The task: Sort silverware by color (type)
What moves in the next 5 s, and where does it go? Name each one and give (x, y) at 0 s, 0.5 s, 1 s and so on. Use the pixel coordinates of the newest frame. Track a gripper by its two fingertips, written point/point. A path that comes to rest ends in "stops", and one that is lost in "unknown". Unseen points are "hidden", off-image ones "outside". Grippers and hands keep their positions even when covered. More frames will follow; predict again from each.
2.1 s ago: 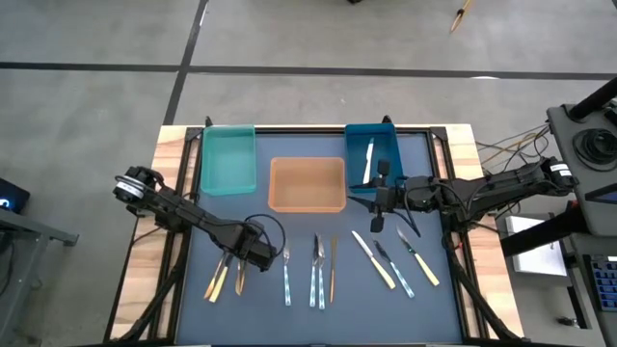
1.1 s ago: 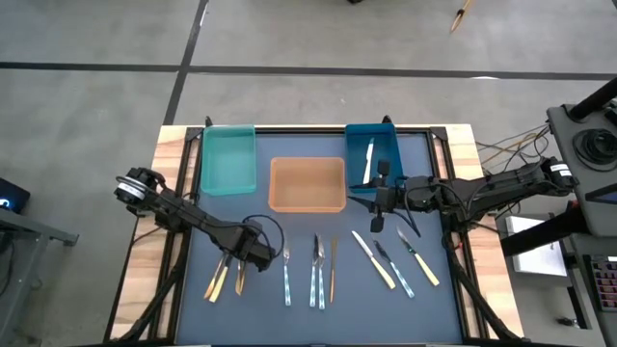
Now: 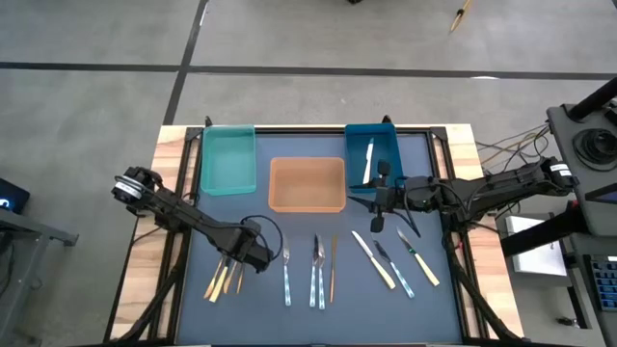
wooden fork: (242, 264) (242, 264) (243, 263) (247, 255) (251, 247) (252, 230) (247, 197) (232, 152) (222, 143) (224, 146) (230, 151)
robot's left gripper: (245, 251)/(246, 251) (242, 253)/(249, 257) (246, 256)/(249, 258) (248, 257)/(248, 258) (249, 248)/(249, 248) (254, 230)/(254, 230) (257, 195)/(257, 195) (235, 149)/(235, 149) (223, 141)/(223, 141) (225, 143)/(225, 143) (229, 150)/(229, 150)

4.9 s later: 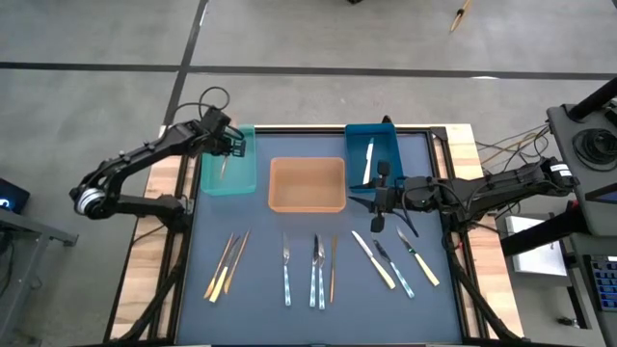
wooden fork: (229, 149) (234, 156) (238, 162) stops
robot's left gripper: (229, 147)/(229, 147) (232, 154)/(232, 154) (231, 155)/(233, 156) (249, 162)/(251, 163) (262, 185)/(263, 187) (273, 204)/(274, 206) (271, 207)/(272, 208) (273, 214)/(273, 215) (278, 217)/(278, 219) (278, 217)/(278, 219) (283, 214)/(283, 217)
robot's right gripper: (348, 196)/(349, 189) (348, 196)/(349, 189) (348, 196)/(349, 189) (348, 196)/(349, 188) (347, 195)/(349, 188) (333, 203)/(335, 197) (329, 221)/(332, 216) (326, 249)/(330, 245) (329, 265)/(333, 261) (362, 263)/(366, 258) (372, 264)/(376, 258)

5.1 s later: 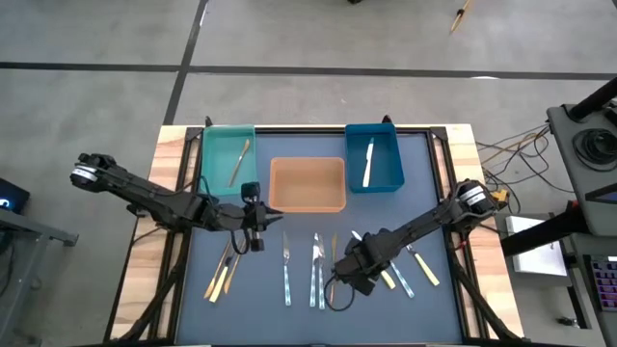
robot's left gripper: (283, 214)/(283, 216) (286, 210)/(286, 212) (271, 213)/(272, 215) (250, 250)/(251, 252) (239, 254)/(240, 255) (258, 263)/(259, 264) (272, 266)/(273, 266) (279, 267)/(279, 267) (277, 263)/(285, 267) (278, 265)/(288, 270) (278, 269)/(288, 274)
robot's right gripper: (375, 269)/(379, 263) (392, 270)/(393, 267) (378, 257)/(379, 256) (362, 223)/(363, 222) (353, 224)/(354, 222) (351, 224)/(352, 222) (358, 216)/(359, 215) (371, 207)/(372, 205) (378, 200)/(379, 198) stops

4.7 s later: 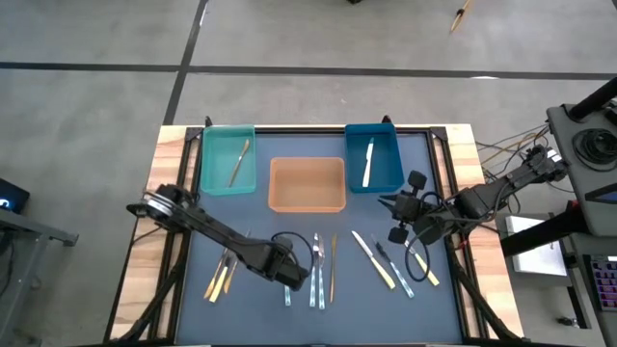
fork with light blue handle: (286, 270) (286, 270) (286, 270) (283, 269) (282, 265) (288, 257) (294, 249) (304, 218) (313, 187) (317, 173) (317, 170)
robot's left gripper: (277, 267)/(288, 272) (278, 269)/(288, 274) (276, 269)/(287, 274) (275, 269)/(282, 273) (276, 270)/(277, 271) (272, 267)/(273, 267) (287, 245)/(287, 245) (288, 211)/(288, 211) (303, 178)/(303, 178) (317, 166)/(316, 166) (314, 169)/(314, 169)
robot's right gripper: (379, 200)/(379, 198) (379, 200)/(379, 198) (379, 200)/(379, 198) (379, 200)/(379, 198) (379, 200)/(379, 198) (379, 200)/(380, 199) (377, 201)/(377, 199) (366, 210)/(367, 209) (365, 202)/(366, 200) (380, 191)/(381, 190) (387, 187)/(388, 186)

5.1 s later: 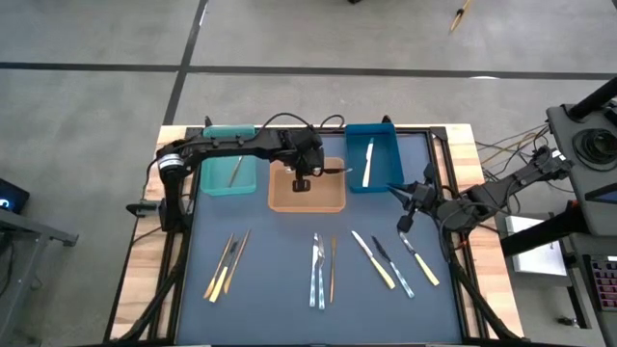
fork with light blue handle: (317, 170) (313, 171) (309, 172) stops
robot's left gripper: (313, 170)/(313, 170) (307, 174)/(307, 174) stops

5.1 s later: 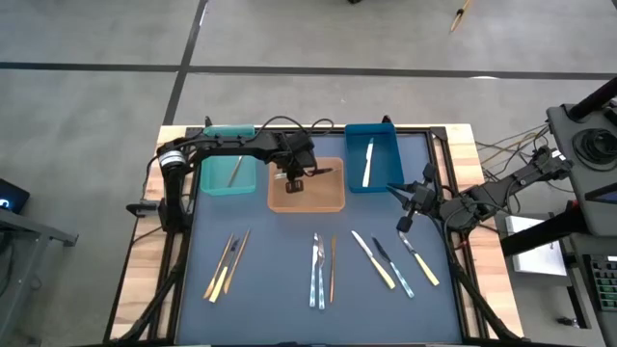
robot's left gripper: (301, 173)/(302, 173) (300, 173)/(300, 174) (300, 173)/(300, 175) (300, 173)/(300, 174) (300, 173)/(300, 174) (301, 170)/(301, 175) (311, 164)/(311, 171) (296, 184)/(296, 193) (278, 174)/(278, 183) (273, 166)/(274, 175) (273, 162)/(274, 172)
robot's right gripper: (385, 187)/(386, 185) (385, 187)/(386, 185) (385, 187)/(386, 185) (385, 187)/(386, 185) (385, 187)/(386, 185) (385, 186)/(386, 185) (377, 194)/(377, 192) (358, 202)/(359, 201) (335, 218)/(336, 217) (339, 233)/(340, 231) (370, 243)/(371, 242)

